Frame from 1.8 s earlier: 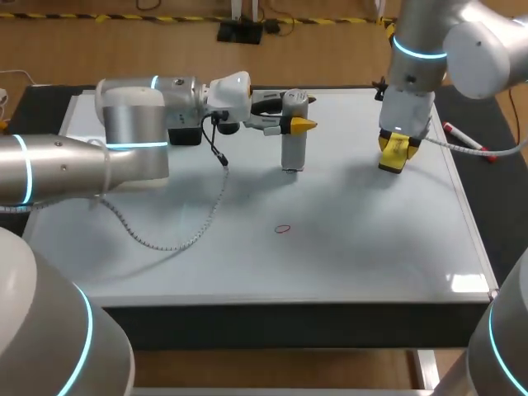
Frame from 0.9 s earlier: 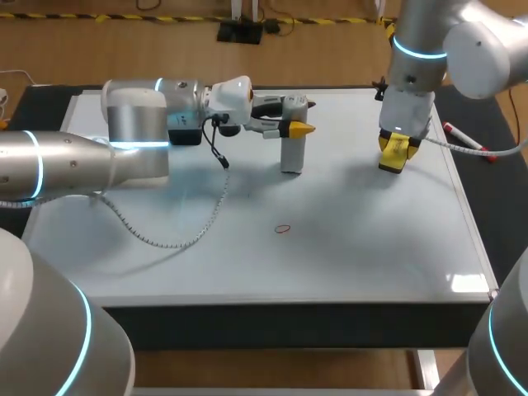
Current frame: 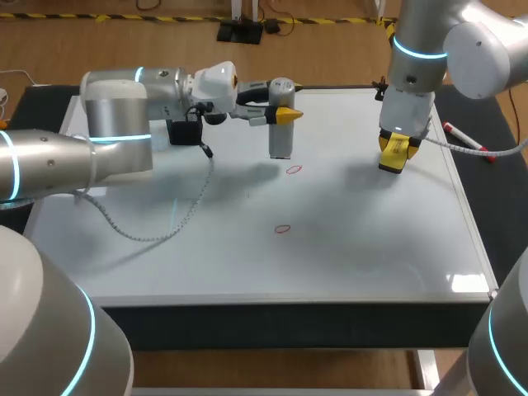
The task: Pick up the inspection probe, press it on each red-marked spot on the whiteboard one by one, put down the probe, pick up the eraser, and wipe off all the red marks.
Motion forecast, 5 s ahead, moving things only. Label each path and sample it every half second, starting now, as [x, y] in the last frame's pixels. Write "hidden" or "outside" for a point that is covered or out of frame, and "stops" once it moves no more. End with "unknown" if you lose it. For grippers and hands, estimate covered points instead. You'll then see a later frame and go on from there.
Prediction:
grey cylindrical probe: [281, 118] [240, 121] [203, 132] [166, 143] [137, 152] stops
yellow whiteboard eraser: [395, 153] [395, 153] [395, 152] [395, 152] [386, 152] [343, 152] [299, 158] [279, 162] [280, 166] [290, 167] [307, 160]
robot's left gripper: [296, 99] [255, 100] [200, 106] [156, 122] [146, 128] stops
robot's right gripper: [398, 151] [398, 151] [398, 151] [398, 151] [393, 149] [344, 150] [298, 155] [279, 161] [278, 165] [290, 167] [308, 166]

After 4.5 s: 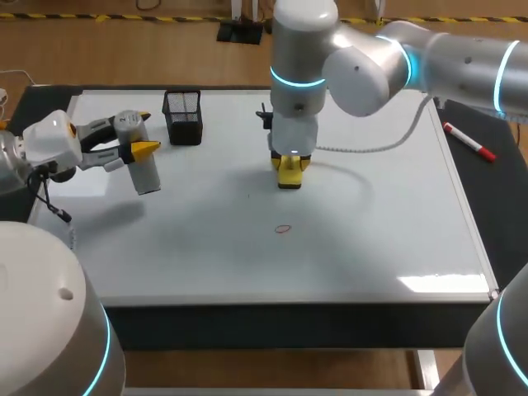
grey cylindrical probe: [137, 152] [137, 152] [137, 152] [137, 152] [137, 152] [137, 152] [140, 152] [178, 162] [236, 177] [265, 188] [280, 196]
yellow whiteboard eraser: [290, 167] [307, 160] [324, 153] [346, 147] [379, 149] [390, 152] stops
robot's left gripper: [146, 128] [146, 128] [146, 128] [146, 128] [146, 128] [146, 128] [146, 128] [191, 137] [252, 158] [287, 170] [296, 177]
robot's right gripper: [290, 167] [308, 166] [316, 163] [348, 144] [383, 147] [392, 150] stops

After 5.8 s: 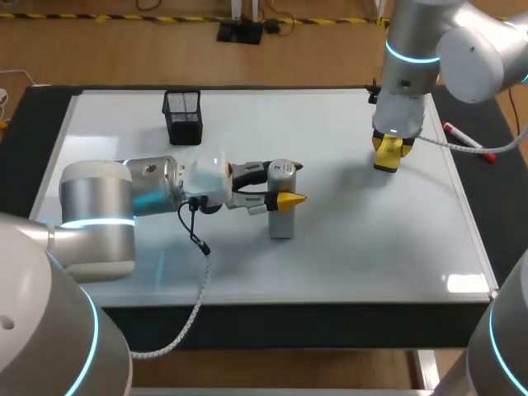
grey cylindrical probe: [281, 199] [280, 198] [248, 180] [209, 166] [170, 159] [152, 157] stops
yellow whiteboard eraser: [390, 152] [390, 152] [390, 152] [390, 152] [390, 152] [390, 152] [388, 152] [344, 171] [299, 190] [271, 210] [263, 224]
robot's left gripper: [296, 181] [295, 179] [271, 160] [218, 141] [179, 137] [159, 133] stops
robot's right gripper: [392, 150] [392, 150] [392, 150] [392, 150] [392, 150] [392, 150] [389, 149] [338, 167] [297, 189] [268, 210] [261, 222]

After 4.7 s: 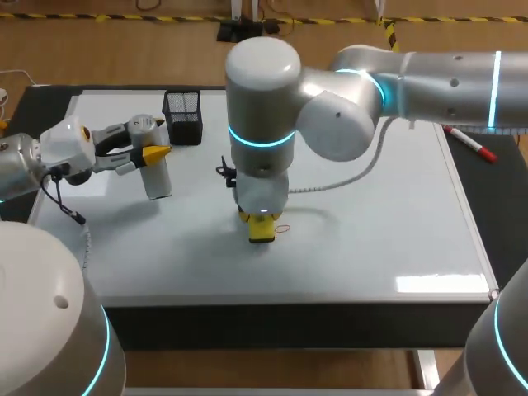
yellow whiteboard eraser: [262, 219] [263, 228] [276, 227] [292, 225] [305, 213] [318, 200] [318, 200] [324, 176] [326, 160] [327, 145] [328, 135]
robot's right gripper: [261, 217] [263, 226] [274, 227] [293, 224] [302, 220] [318, 198] [319, 198] [326, 175] [328, 148] [328, 135] [329, 134]

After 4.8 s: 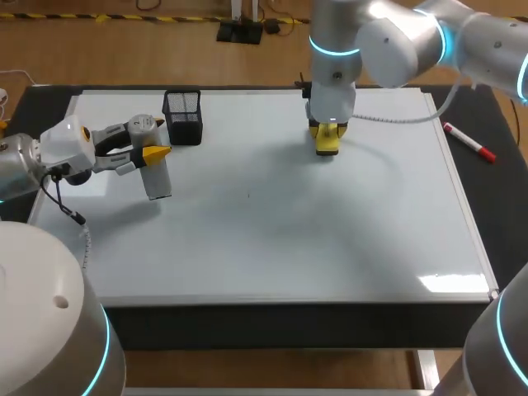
grey cylindrical probe: [150, 157] [150, 157] [150, 157] [150, 157] [150, 157] [150, 157] [150, 157] [151, 155] [155, 130] [161, 90] [168, 57]
robot's left gripper: [159, 133] [159, 133] [159, 133] [159, 133] [159, 133] [159, 133] [159, 133] [159, 133] [159, 105] [163, 51] [178, 33]
robot's right gripper: [328, 133] [330, 135] [331, 134] [346, 125] [364, 107] [387, 94] [401, 89] stops

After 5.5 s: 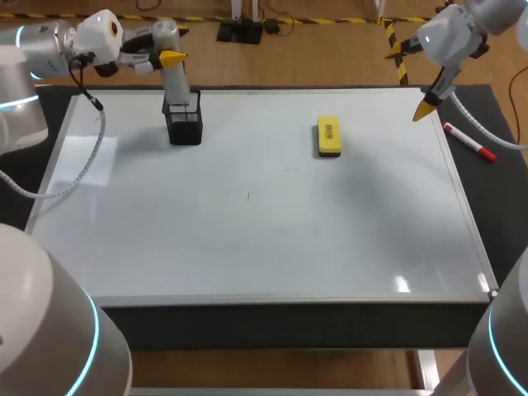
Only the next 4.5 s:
grey cylindrical probe: [172, 63] [177, 69] [178, 79] [179, 90] [179, 94] stops
robot's left gripper: [181, 41] [185, 48] [187, 57] [188, 68] [190, 74] [188, 72] [181, 62] [171, 56] [165, 52] [169, 44]

